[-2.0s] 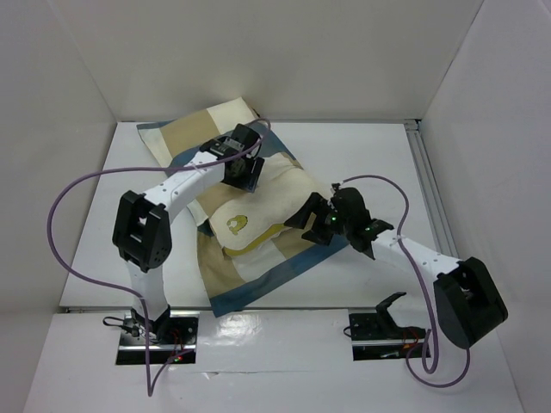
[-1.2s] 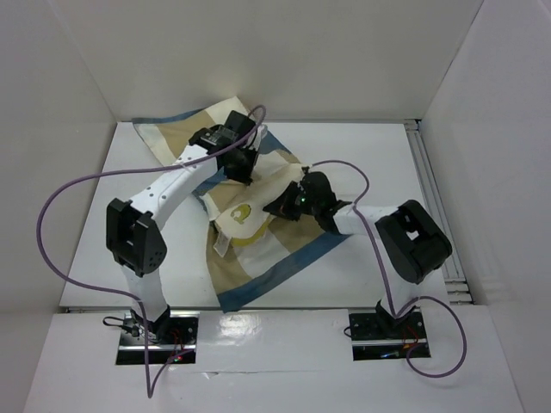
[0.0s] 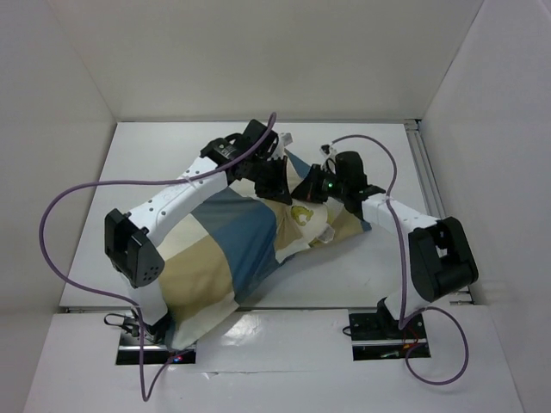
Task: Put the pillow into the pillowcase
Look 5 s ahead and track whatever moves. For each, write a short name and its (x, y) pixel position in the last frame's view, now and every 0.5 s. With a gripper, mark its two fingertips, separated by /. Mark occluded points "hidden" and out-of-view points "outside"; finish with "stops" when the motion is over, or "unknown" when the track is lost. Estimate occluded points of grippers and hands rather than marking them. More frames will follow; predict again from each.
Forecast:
cream pillow with yellow band: (270, 212) (272, 207) (253, 214) (250, 217) (251, 217) (251, 217) (236, 206) stops
blue, tan and cream checked pillowcase: (238, 237) (245, 225) (233, 218) (222, 217) (220, 217) (220, 217) (217, 212) stops
robot's left gripper: (291, 201)/(291, 201) (296, 193)/(296, 193) (286, 211)/(286, 211) (263, 192)/(281, 193) (265, 172)/(284, 174) (271, 181)/(271, 181) (285, 177)/(285, 177) (285, 171)/(294, 172) (200, 230)/(220, 230) (192, 246)/(211, 243) (198, 238)/(198, 238)
robot's right gripper: (290, 194)/(290, 194) (297, 198)/(297, 198) (282, 218)/(282, 218) (276, 223)/(292, 226) (301, 206)/(316, 215) (293, 203)/(305, 214) (273, 213)/(273, 213) (274, 205)/(277, 206) (278, 206)/(293, 213) (273, 217)/(288, 224) (254, 227)/(266, 233)

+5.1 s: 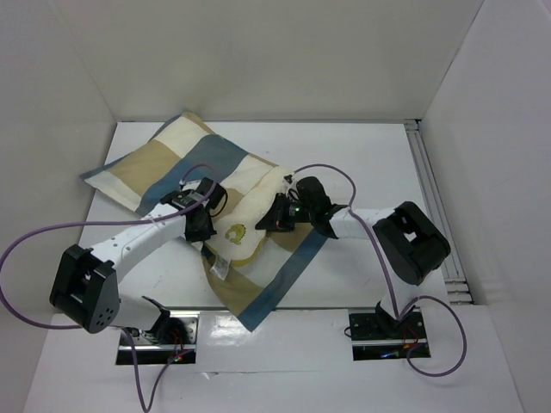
cream pillow with yellow band: (234, 203) (225, 212) (225, 225) (226, 223) (230, 194) (227, 194) (224, 193) (224, 193) (220, 195) (220, 195) (226, 199)
blue, tan and cream checked pillowcase: (218, 209) (202, 226) (195, 239) (195, 238) (203, 225) (196, 225) (191, 226) (190, 226) (189, 228) (189, 229) (194, 232)
robot's left gripper: (202, 239)/(202, 239) (240, 235)/(240, 235) (235, 208)/(262, 209) (246, 214)/(255, 214) (251, 173)/(251, 173) (251, 174)/(251, 174) (246, 175)/(246, 175) (246, 175)/(246, 175) (242, 179)/(242, 179) (242, 176)/(242, 176) (238, 182)/(238, 182)
robot's right gripper: (256, 226)/(258, 228) (254, 215)/(254, 215) (272, 204)/(292, 208) (306, 195)/(328, 203) (300, 194)/(318, 199) (258, 209)/(273, 209) (241, 208)/(250, 209) (246, 197)/(246, 197) (250, 189)/(259, 192) (229, 212)/(229, 212) (253, 195)/(253, 195)

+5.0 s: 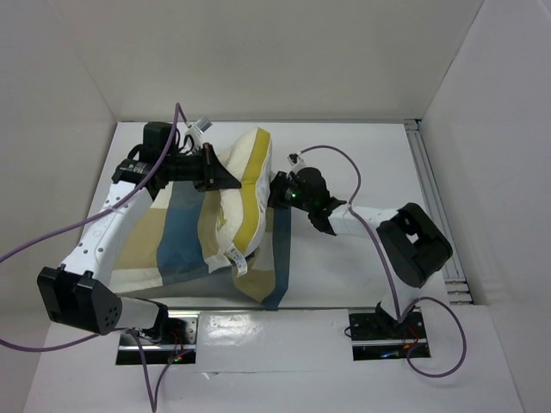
cream pillow with yellow band: (226, 199) (237, 195) (245, 199) (246, 196) (226, 190) (221, 185) (220, 185) (220, 188) (217, 192) (224, 196) (232, 196)
blue, tan and cream checked pillowcase: (195, 232) (217, 223) (224, 221) (223, 217) (209, 210) (208, 211) (207, 210) (206, 211) (205, 211) (208, 205) (210, 203)
robot's left gripper: (239, 184)/(239, 184) (229, 186)/(229, 186) (244, 193)/(244, 193) (253, 188)/(253, 188) (248, 184)/(248, 184) (239, 171)/(239, 171) (238, 171)/(238, 171) (232, 176)/(232, 176) (228, 182)/(228, 182) (229, 203)/(229, 203) (236, 180)/(255, 178)
robot's right gripper: (254, 196)/(254, 196) (294, 197)/(294, 197) (294, 196)/(294, 196) (291, 189)/(306, 194) (277, 193)/(293, 197) (253, 193)/(266, 196) (252, 186)/(254, 186) (264, 182)/(264, 182) (268, 185)/(268, 185) (288, 171)/(288, 171) (283, 170)/(283, 170)

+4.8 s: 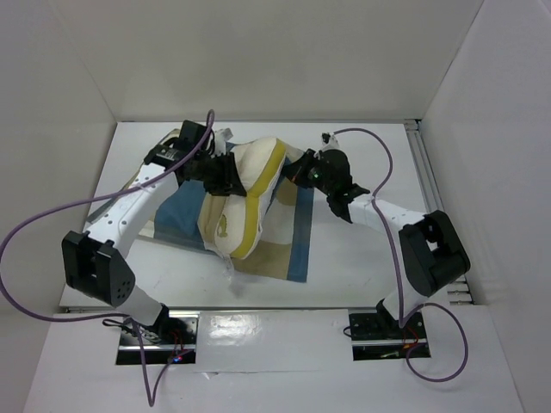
cream pillow with yellow band: (230, 194) (235, 199) (238, 202) (248, 214) (269, 220) (279, 217) (275, 217) (272, 216) (271, 220) (269, 224) (262, 226)
blue, tan and cream checked pillowcase: (209, 202) (210, 204) (212, 205) (222, 208) (241, 213) (251, 213) (248, 213) (246, 213) (249, 215) (250, 218) (245, 220)
robot's left gripper: (238, 194)/(245, 193) (253, 157)/(276, 156) (270, 162)/(284, 164) (269, 196)/(269, 196) (302, 201)/(302, 201) (301, 207)/(301, 207) (293, 208)/(293, 208) (288, 204)/(288, 204) (291, 207)/(291, 207) (297, 208)/(297, 208) (296, 208)/(296, 208)
robot's right gripper: (283, 169)/(283, 169) (283, 173)/(283, 173) (284, 177)/(284, 177) (293, 197)/(293, 197) (319, 186)/(319, 186) (322, 181)/(322, 181) (307, 169)/(307, 169) (290, 166)/(290, 166) (296, 166)/(296, 166) (300, 179)/(300, 179) (293, 191)/(293, 191)

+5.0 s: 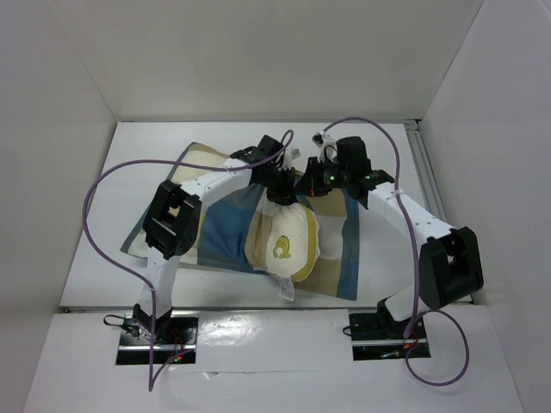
cream pillow with yellow band: (263, 225) (244, 230) (241, 230) (241, 228) (246, 220) (250, 213) (250, 211) (247, 202) (246, 199) (242, 196) (227, 184)
blue, tan and cream checked pillowcase: (247, 219) (225, 223) (223, 223) (223, 221) (229, 214) (237, 207) (239, 206) (226, 197) (223, 194) (221, 192) (211, 186)
robot's left gripper: (296, 208)/(296, 208) (288, 209)/(291, 208) (271, 196)/(286, 196) (274, 217)/(290, 220) (278, 209)/(278, 209) (285, 206)/(285, 206) (282, 204)/(282, 204) (277, 187)/(277, 187) (266, 180)/(292, 182) (271, 217)/(286, 223) (260, 189)/(260, 189)
robot's right gripper: (293, 191)/(293, 191) (293, 208)/(293, 208) (293, 206)/(293, 206) (292, 205)/(292, 205) (293, 194)/(293, 194) (290, 191)/(290, 191) (287, 193)/(287, 193) (283, 188)/(297, 187) (320, 190)/(340, 194) (327, 200)/(345, 207) (303, 196)/(316, 203)

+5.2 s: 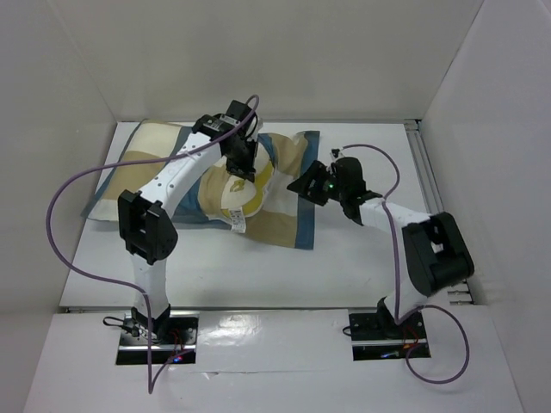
cream pillow with yellow band: (218, 177) (219, 172) (219, 170) (225, 172) (222, 174) (224, 180) (228, 198) (229, 205) stops
blue, tan and cream checked pillowcase: (206, 182) (207, 180) (208, 178) (210, 180) (214, 182) (212, 184) (217, 200) (222, 207) stops
robot's left gripper: (253, 180)/(253, 180) (253, 167)/(253, 167) (254, 165)/(254, 165) (256, 167)/(256, 167) (248, 157)/(248, 157) (263, 187)/(263, 187) (271, 184)/(275, 184) (248, 188)/(257, 187) (249, 213)/(249, 213) (247, 193)/(247, 193) (245, 192)/(245, 192)
robot's right gripper: (288, 187)/(299, 194) (265, 183)/(273, 190) (260, 176)/(268, 183) (262, 178)/(262, 178) (259, 196)/(259, 196) (259, 192)/(259, 192) (279, 206)/(279, 206) (282, 210)/(282, 210) (267, 209)/(283, 204) (279, 198)/(289, 196) (271, 211)/(281, 208)

